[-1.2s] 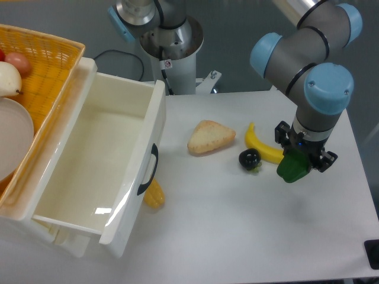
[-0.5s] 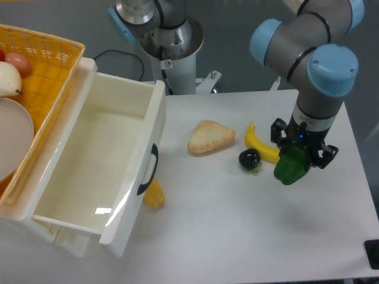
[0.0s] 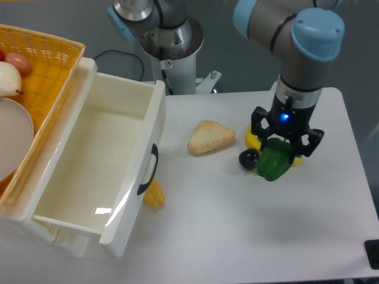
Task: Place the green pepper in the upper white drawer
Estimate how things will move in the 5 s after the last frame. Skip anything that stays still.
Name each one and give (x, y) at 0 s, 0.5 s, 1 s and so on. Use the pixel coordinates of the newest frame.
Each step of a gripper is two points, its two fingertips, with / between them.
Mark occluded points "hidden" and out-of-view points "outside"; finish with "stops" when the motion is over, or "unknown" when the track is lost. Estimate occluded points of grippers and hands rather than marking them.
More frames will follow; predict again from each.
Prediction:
green bell pepper: (275, 159) (229, 153) (184, 148) (139, 142) (120, 143) (104, 146) (96, 152) (92, 157) (90, 160) (90, 162) (92, 165)
gripper: (280, 157)/(274, 155) (245, 151)/(238, 148) (186, 147)/(179, 144) (144, 141)/(137, 137) (120, 142)/(113, 138) (109, 145)/(103, 140) (103, 152)/(97, 147) (98, 156)/(93, 151) (97, 161)/(91, 156) (102, 164)/(91, 154) (104, 167)/(87, 151)

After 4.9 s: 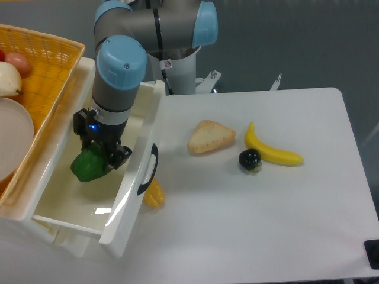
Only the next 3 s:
green bell pepper: (91, 163) (96, 173) (102, 184) (106, 192) stops
gripper: (103, 166)/(88, 152) (107, 168)/(85, 147) (108, 171)/(84, 148) (134, 165)/(102, 143) (200, 155)/(159, 143) (271, 163)/(231, 158) (307, 169)/(272, 157)

